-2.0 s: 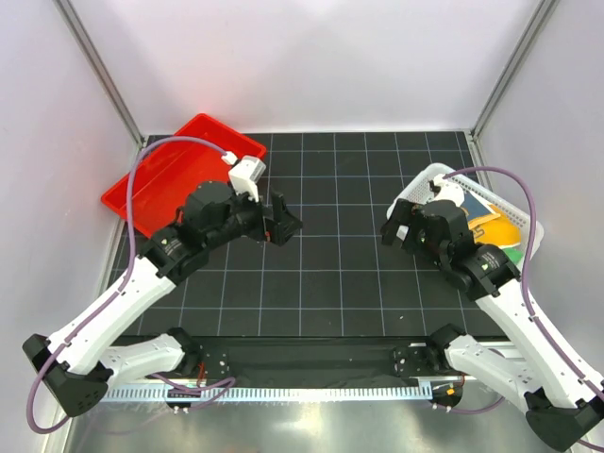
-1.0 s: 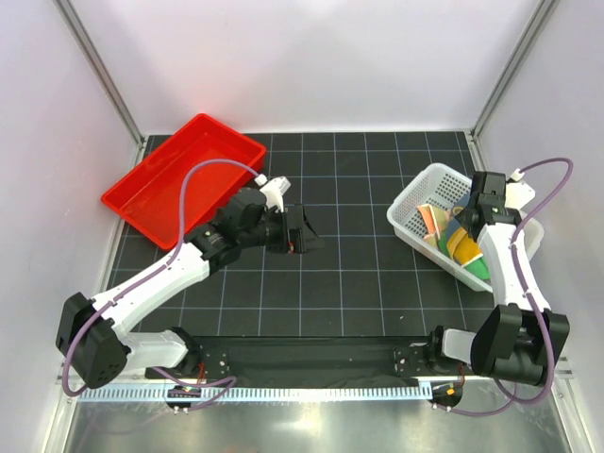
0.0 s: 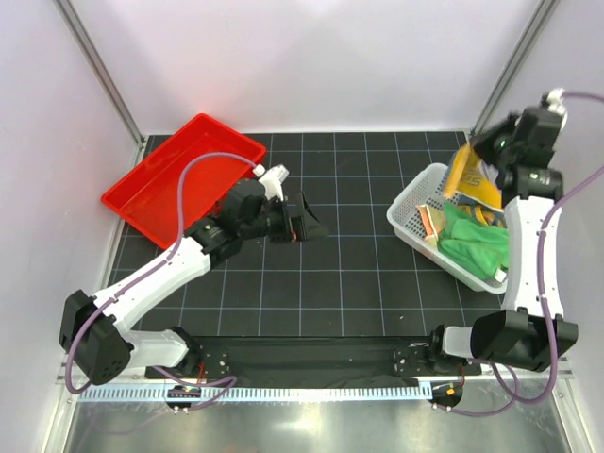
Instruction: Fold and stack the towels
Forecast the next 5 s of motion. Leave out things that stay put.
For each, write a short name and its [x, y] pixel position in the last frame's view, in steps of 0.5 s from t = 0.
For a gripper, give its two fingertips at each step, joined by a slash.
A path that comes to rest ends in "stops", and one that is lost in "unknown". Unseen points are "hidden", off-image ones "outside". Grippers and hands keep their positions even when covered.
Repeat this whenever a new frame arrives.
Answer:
blue and yellow HELLO towel: [475, 187] [420, 196] [349, 250] [326, 270] [330, 266] [332, 265] [332, 265] [326, 265] [329, 262] [331, 267] [330, 268]
robot's left gripper: [303, 232]/[327, 229] [259, 190]/[281, 178] [235, 226]/[260, 212] [243, 237]/[266, 224] [262, 250]/[284, 243] [268, 233]/[292, 231] [254, 219]/[276, 213] [267, 212]/[285, 210] [284, 219]/[298, 219] [280, 249]/[299, 248] [298, 269]/[315, 271]
robot's right gripper: [472, 138]/[472, 138] [346, 136]/[346, 136] [307, 271]/[307, 271] [315, 260]/[330, 255] [324, 305]/[341, 300] [325, 313]/[338, 302] [321, 319]/[332, 307] [324, 297]/[324, 297] [353, 262]/[353, 262] [364, 281]/[364, 281] [360, 279]/[360, 279]

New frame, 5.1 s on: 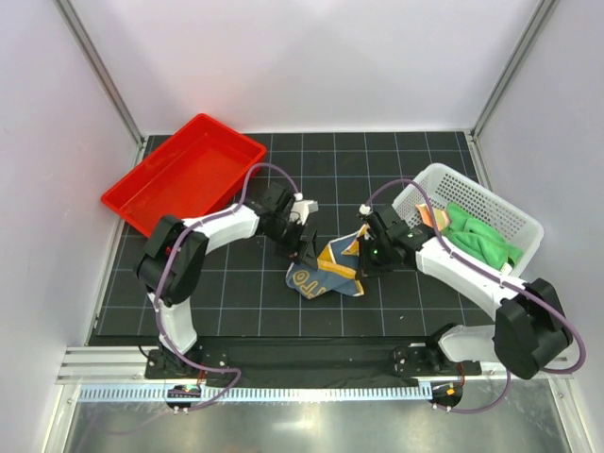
blue and yellow HELLO towel: [329, 268] [326, 269] [326, 269] [329, 269] [329, 270] [328, 271] [340, 210] [332, 222] [305, 265] [288, 260] [287, 260]
robot's left gripper: [301, 263]/[317, 267] [323, 232]/[332, 239] [324, 262]/[330, 266] [312, 272]/[318, 275] [302, 272]/[305, 273] [297, 269]/[297, 269] [285, 154]/[285, 154] [293, 206]/[293, 206] [282, 175]/[282, 175] [277, 206]/[277, 206] [271, 201]/[271, 201]
robot's right gripper: [357, 277]/[357, 277] [349, 270]/[349, 270] [350, 269]/[350, 269] [356, 264]/[356, 264] [358, 264]/[358, 264] [359, 264]/[359, 264] [359, 156]/[359, 156] [395, 203]/[395, 203] [373, 167]/[373, 167] [331, 238]/[343, 235] [303, 245]/[315, 241]

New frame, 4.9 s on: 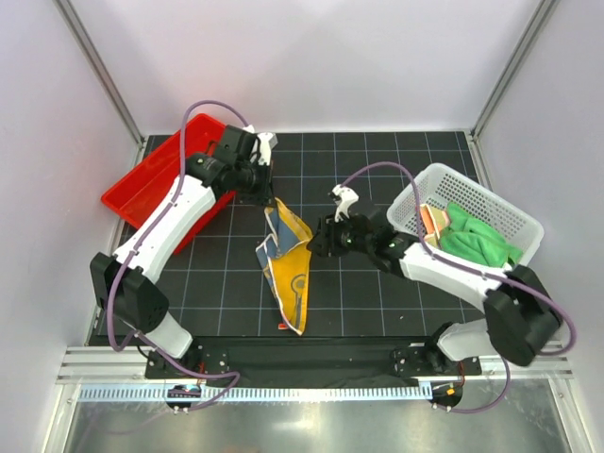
blue and yellow HELLO towel: [287, 260] [286, 259] [286, 259] [286, 260] [285, 260] [294, 248] [299, 250] [304, 254] [308, 243] [316, 240] [302, 231]
robot's left gripper: [275, 204]/[275, 204] [268, 201]/[268, 201] [267, 203]/[267, 203] [266, 203]/[266, 203] [265, 205]/[265, 205] [265, 195]/[265, 195] [275, 201]/[275, 201] [270, 190]/[270, 190] [269, 178]/[269, 178] [269, 194]/[269, 194] [266, 150]/[266, 150]
robot's right gripper: [308, 246]/[320, 242] [305, 236]/[316, 232] [301, 244]/[308, 241] [302, 245]/[310, 242] [302, 246]/[307, 243] [328, 212]/[328, 212] [373, 213]/[373, 213] [365, 200]/[365, 200] [382, 189]/[382, 189] [400, 203]/[400, 202] [359, 146]/[359, 146]

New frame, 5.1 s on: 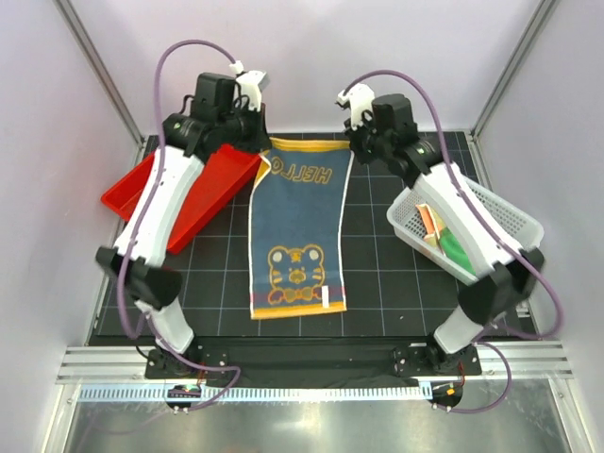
blue and yellow HELLO towel: [299, 228] [302, 219] [299, 235] [298, 238] [298, 241] [300, 245] [302, 248] [302, 249] [305, 251] [309, 255] [309, 255]
robot's left gripper: [271, 144]/[271, 144] [274, 164]/[274, 164] [263, 209]/[263, 209] [261, 232]/[261, 232] [253, 239]/[260, 243] [240, 243]/[261, 242] [249, 265]/[267, 260] [245, 268]/[262, 264] [259, 277]/[264, 275] [259, 284]/[270, 280] [263, 283]/[266, 282]
robot's right gripper: [353, 145]/[354, 144] [349, 158]/[349, 158] [341, 216]/[342, 216] [339, 243]/[339, 243] [339, 262]/[339, 262] [338, 280]/[339, 279] [332, 291]/[338, 287] [334, 286]/[343, 284] [362, 271]/[371, 272] [355, 281]/[364, 283] [353, 287]/[361, 289]

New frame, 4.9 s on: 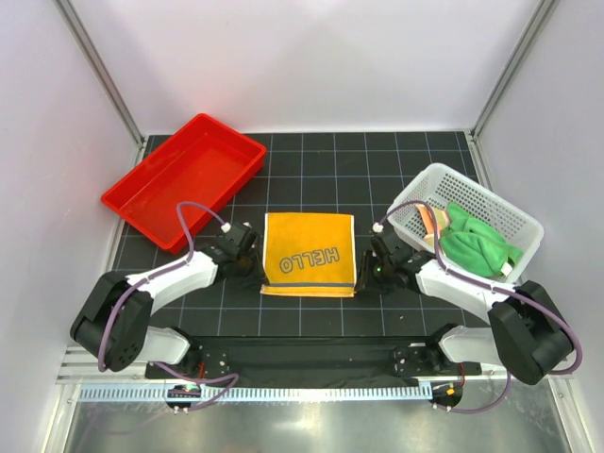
blue and yellow HELLO towel: [309, 255] [309, 255] [308, 254] [304, 262] [301, 267] [300, 273] [301, 275] [301, 274] [301, 279] stops
robot's left gripper: [262, 283]/[267, 281] [265, 281]/[265, 281] [267, 269]/[267, 269] [254, 295]/[254, 295] [259, 282]/[259, 282] [252, 308]/[252, 308] [255, 309]/[255, 309] [262, 286]/[262, 286] [252, 314]/[252, 314] [242, 312]/[260, 306] [248, 204]/[272, 209]
robot's right gripper: [355, 289]/[364, 290] [353, 287]/[355, 287] [350, 280]/[351, 280] [348, 298]/[348, 298] [345, 286]/[345, 286] [349, 306]/[350, 306] [351, 306]/[351, 306] [343, 286]/[343, 286] [352, 316]/[353, 316] [349, 308]/[361, 309] [318, 230]/[332, 225]

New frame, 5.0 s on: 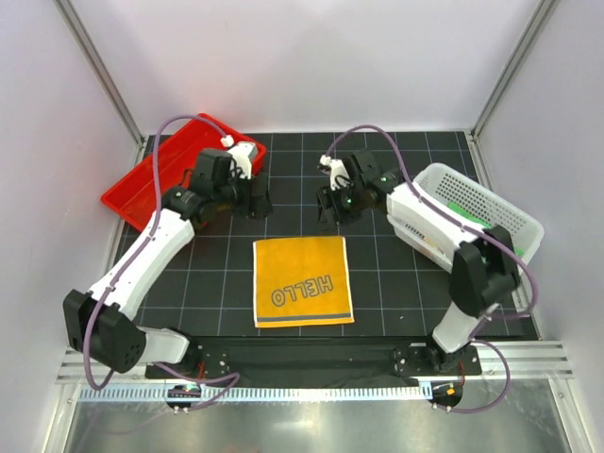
blue and yellow HELLO towel: [302, 282] [302, 282] [302, 282] [302, 281] [303, 281] [305, 271] [308, 254] [308, 255] [308, 263] [308, 267] [309, 270]
robot's left gripper: [248, 204]/[272, 209] [272, 221]/[284, 226] [262, 235]/[274, 240] [258, 244]/[267, 247] [258, 241]/[267, 245] [267, 232]/[267, 232] [268, 212]/[268, 212] [265, 222]/[265, 222] [263, 238]/[263, 238] [265, 247]/[265, 247] [264, 261]/[264, 261]
robot's right gripper: [318, 230]/[332, 225] [338, 233]/[344, 230] [339, 240]/[344, 238] [341, 239]/[341, 239] [342, 239]/[342, 239] [347, 234]/[347, 234] [353, 211]/[354, 211] [356, 222]/[356, 222] [357, 238]/[357, 237] [359, 247]/[359, 247] [358, 264]/[359, 264]

